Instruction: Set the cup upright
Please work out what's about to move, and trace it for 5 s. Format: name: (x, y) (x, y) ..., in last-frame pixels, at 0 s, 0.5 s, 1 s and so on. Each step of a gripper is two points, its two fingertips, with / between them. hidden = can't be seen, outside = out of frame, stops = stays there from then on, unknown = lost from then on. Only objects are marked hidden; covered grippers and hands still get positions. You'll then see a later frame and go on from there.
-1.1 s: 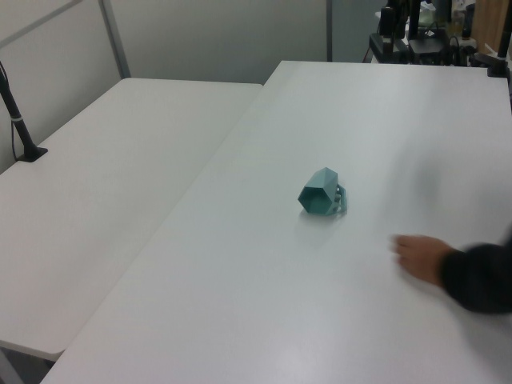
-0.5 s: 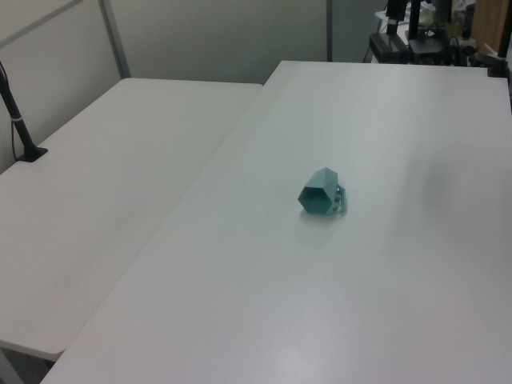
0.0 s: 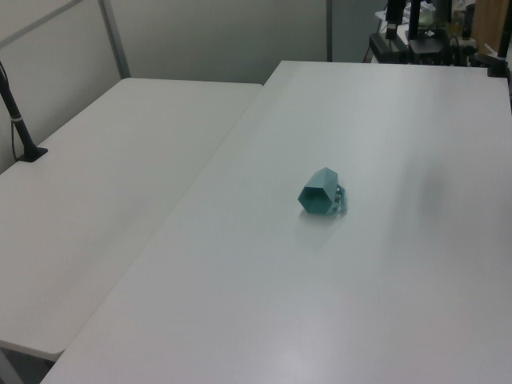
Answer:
gripper: (396, 23)/(390, 37) (376, 30)/(372, 50) (349, 60)/(344, 83) (326, 95)/(322, 127) (318, 131)/(318, 168) (311, 149)/(310, 188) (313, 146)/(310, 185) (319, 154)/(315, 192) (321, 163)/(318, 201) (323, 164)/(320, 198) (322, 174)/(321, 187)

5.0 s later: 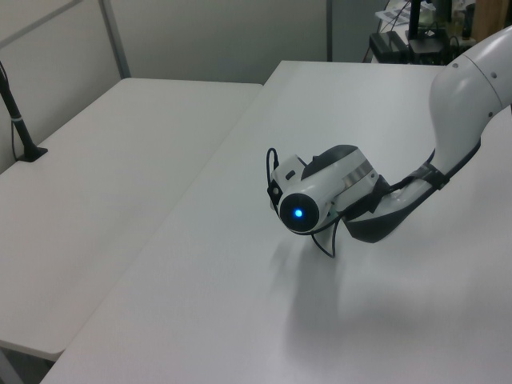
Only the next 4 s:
teal hexagonal cup: (322, 192) (322, 191) (319, 180) (320, 175) (344, 155) (360, 158) (360, 167) stops
gripper: (322, 174)/(321, 188) (319, 175)/(319, 182) (319, 167)/(318, 171) (322, 170)/(320, 174) (353, 146)/(351, 148) (365, 149)/(363, 150) (366, 162)/(362, 164) (367, 131)/(348, 143) (386, 43)/(372, 51)

